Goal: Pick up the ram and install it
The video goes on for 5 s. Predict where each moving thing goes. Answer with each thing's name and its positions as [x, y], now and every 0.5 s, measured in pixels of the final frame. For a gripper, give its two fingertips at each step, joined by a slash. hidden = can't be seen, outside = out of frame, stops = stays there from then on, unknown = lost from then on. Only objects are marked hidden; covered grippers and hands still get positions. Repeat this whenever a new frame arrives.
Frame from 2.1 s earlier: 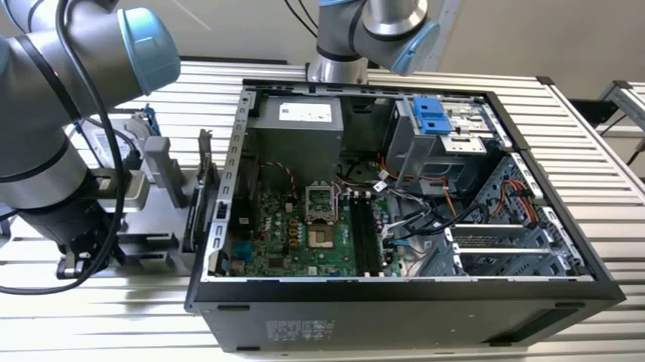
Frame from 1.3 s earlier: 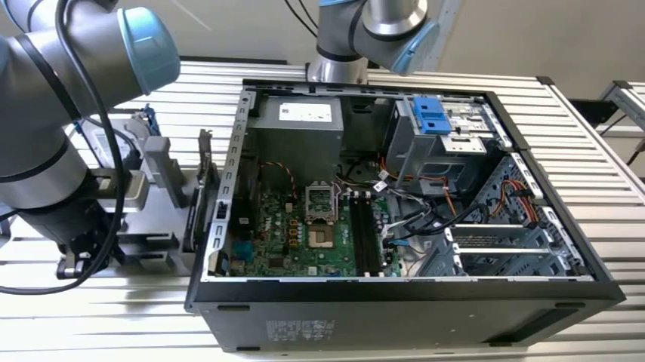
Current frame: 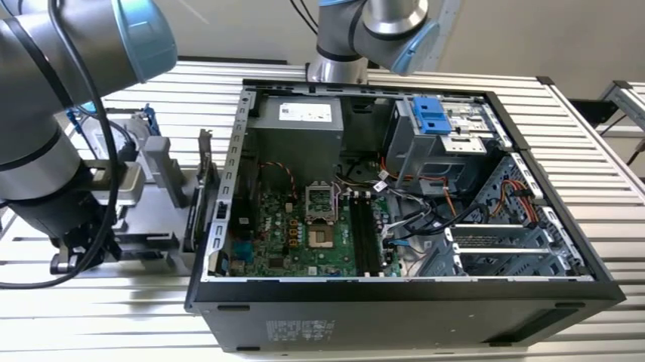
RAM stick: [108, 255] [106, 254] [104, 252] [103, 250] [102, 248] [100, 247] [99, 246] [98, 245] [97, 243] stops
gripper: [114, 258]/[114, 258] [112, 256]/[112, 256] [111, 254]/[111, 254] [109, 253]/[109, 253] [108, 251]/[108, 251] [106, 250]/[106, 250] [105, 248]/[105, 248] [104, 247]/[104, 247] [103, 246]/[103, 246] stops

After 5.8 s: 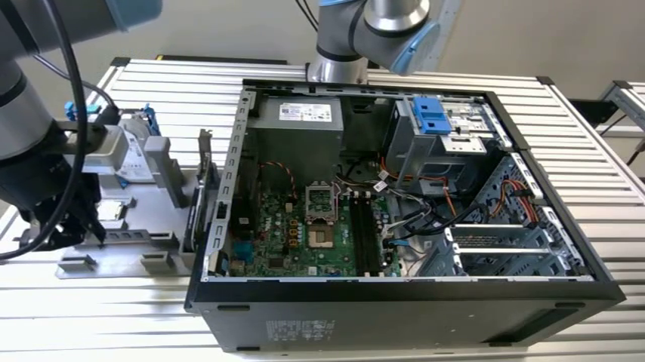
RAM stick: [93, 238] [92, 237] [91, 235] [89, 233] [87, 231] [85, 228] [83, 225] [82, 222] [80, 219] [78, 215] [76, 212]
gripper: [97, 239]/[97, 239] [96, 238]/[96, 238] [95, 237]/[95, 237] [93, 235]/[93, 235] [91, 232]/[91, 232] [89, 230]/[89, 230] [87, 227]/[87, 227] [84, 224]/[84, 224] [81, 221]/[81, 221] [79, 218]/[79, 218] [76, 215]/[76, 215]

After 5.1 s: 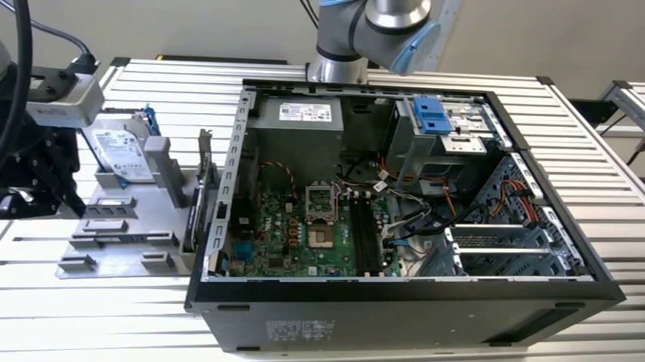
RAM stick: [76, 211] [74, 208] [71, 206] [70, 203] [67, 201] [65, 199] stops
gripper: [76, 214]/[76, 214] [73, 211]/[73, 211] [70, 208]/[70, 208] [68, 205]/[68, 205] [65, 202]/[65, 202] [63, 199]/[63, 199] [61, 197]/[61, 197] [60, 197]/[60, 197] [60, 197]/[60, 197] [62, 196]/[62, 196] [66, 196]/[66, 196]

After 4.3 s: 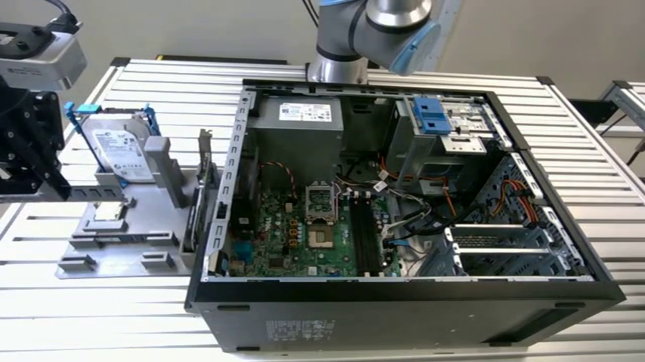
RAM stick: [61, 195] [63, 194] [66, 194] [71, 193] [76, 193] [82, 193] [85, 192] [84, 191] [82, 188] [79, 185] [75, 182]
gripper: [61, 196]/[61, 196] [64, 196]/[64, 196] [69, 196]/[69, 196] [74, 195]/[74, 195] [79, 195]/[79, 195] [85, 195]/[85, 195] [86, 195]/[86, 195] [85, 193]/[85, 193] [83, 190]/[83, 190] [80, 187]/[80, 187] [78, 184]/[78, 184]

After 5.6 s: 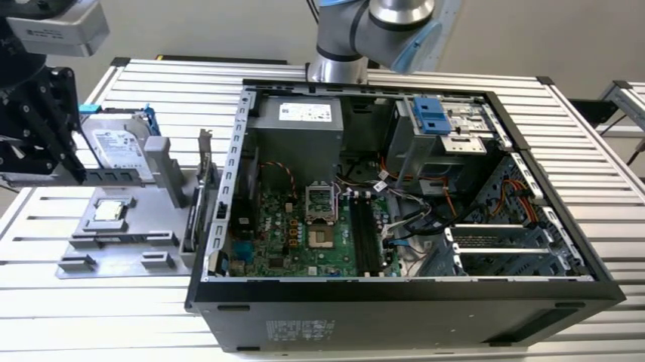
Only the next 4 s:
RAM stick: [72, 178] [70, 176] [69, 174] [73, 174] [79, 174] [85, 174] [91, 174] [100, 174] [110, 174]
gripper: [75, 180]/[75, 180] [73, 178]/[73, 178] [72, 177]/[72, 177] [72, 176]/[72, 176] [78, 176]/[78, 176] [85, 176]/[85, 176] [93, 177]/[93, 177] [102, 177]/[102, 177] [112, 177]/[112, 177]

